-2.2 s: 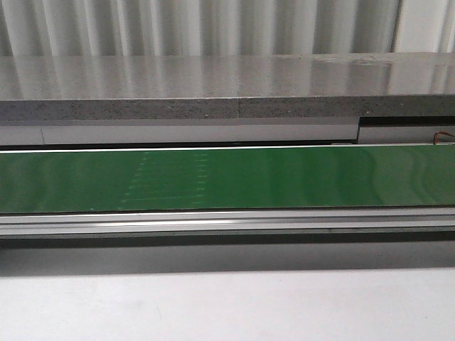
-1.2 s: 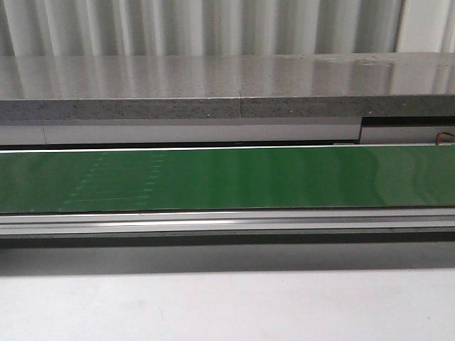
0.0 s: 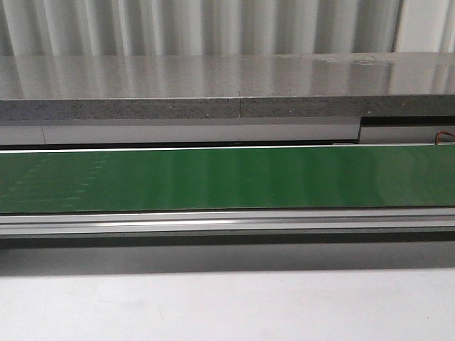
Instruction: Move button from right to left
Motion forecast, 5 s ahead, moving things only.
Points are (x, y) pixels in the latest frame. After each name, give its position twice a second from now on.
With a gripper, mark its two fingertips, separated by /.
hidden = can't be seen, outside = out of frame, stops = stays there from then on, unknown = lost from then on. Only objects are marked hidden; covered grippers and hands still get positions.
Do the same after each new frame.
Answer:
push button with yellow cap and blue base: hidden hidden hidden hidden hidden hidden (453, 122) (452, 125) (451, 143) (437, 154) (414, 155)

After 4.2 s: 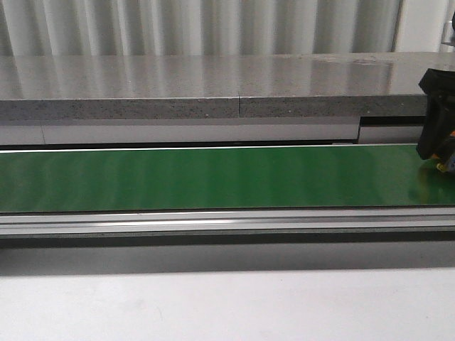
push button with yellow cap and blue base: (451, 153) (428, 154) (405, 155) (376, 156) (351, 157) (325, 157) (298, 158) (272, 158) (245, 159) (219, 159) (192, 160)

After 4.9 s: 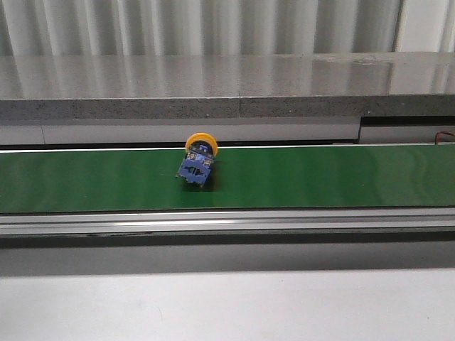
push button with yellow cap and blue base: (198, 160) (171, 160) (144, 160) (116, 160) (76, 134) (1, 43) hidden hidden hidden hidden hidden
robot's left gripper: outside (13, 93)/(79, 84) (99, 140)/(157, 142) (108, 175)/(154, 181) (87, 144)/(106, 149) outside outside outside outside outside outside

